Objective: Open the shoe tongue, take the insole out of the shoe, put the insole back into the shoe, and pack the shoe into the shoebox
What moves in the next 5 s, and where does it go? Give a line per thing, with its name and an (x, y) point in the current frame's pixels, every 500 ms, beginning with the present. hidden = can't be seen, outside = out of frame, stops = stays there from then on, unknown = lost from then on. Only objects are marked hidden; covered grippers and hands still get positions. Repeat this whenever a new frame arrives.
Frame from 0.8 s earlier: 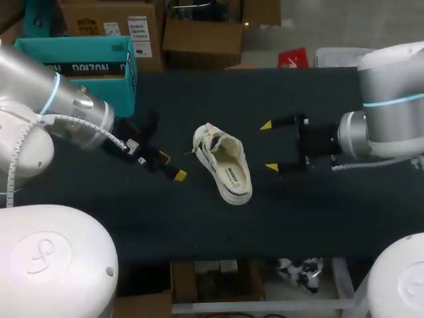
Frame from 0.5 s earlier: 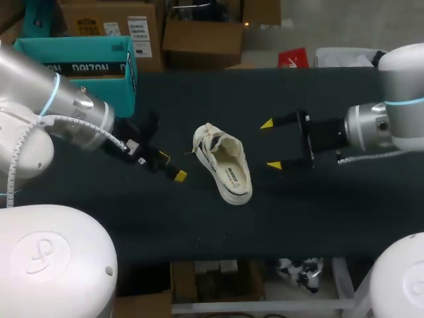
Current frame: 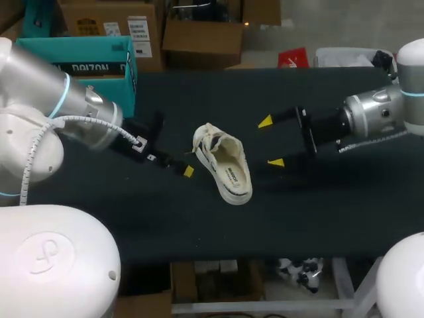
white and black canvas sneaker: (223, 164) (223, 164) (223, 164) (223, 164) (223, 164) (223, 164) (223, 164) (221, 164) (215, 163) (203, 148) (166, 108)
robot's left gripper: (176, 164) (179, 163) (189, 170) (191, 172) (194, 164) (203, 165) (211, 159) (210, 157) (204, 157) (202, 143) (174, 101)
robot's right gripper: (269, 145) (269, 144) (274, 142) (275, 130) (279, 127) (296, 129) (303, 131) (307, 137) (314, 137) (317, 138) (315, 140)

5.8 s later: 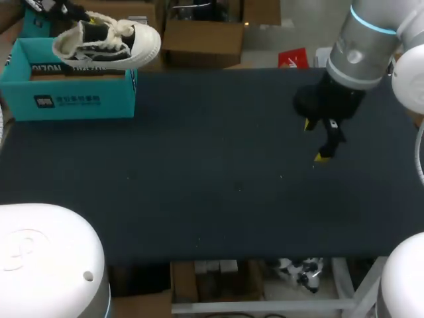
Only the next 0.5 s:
white and black canvas sneaker: (107, 42) (72, 42)
robot's left gripper: (89, 19) (48, 16)

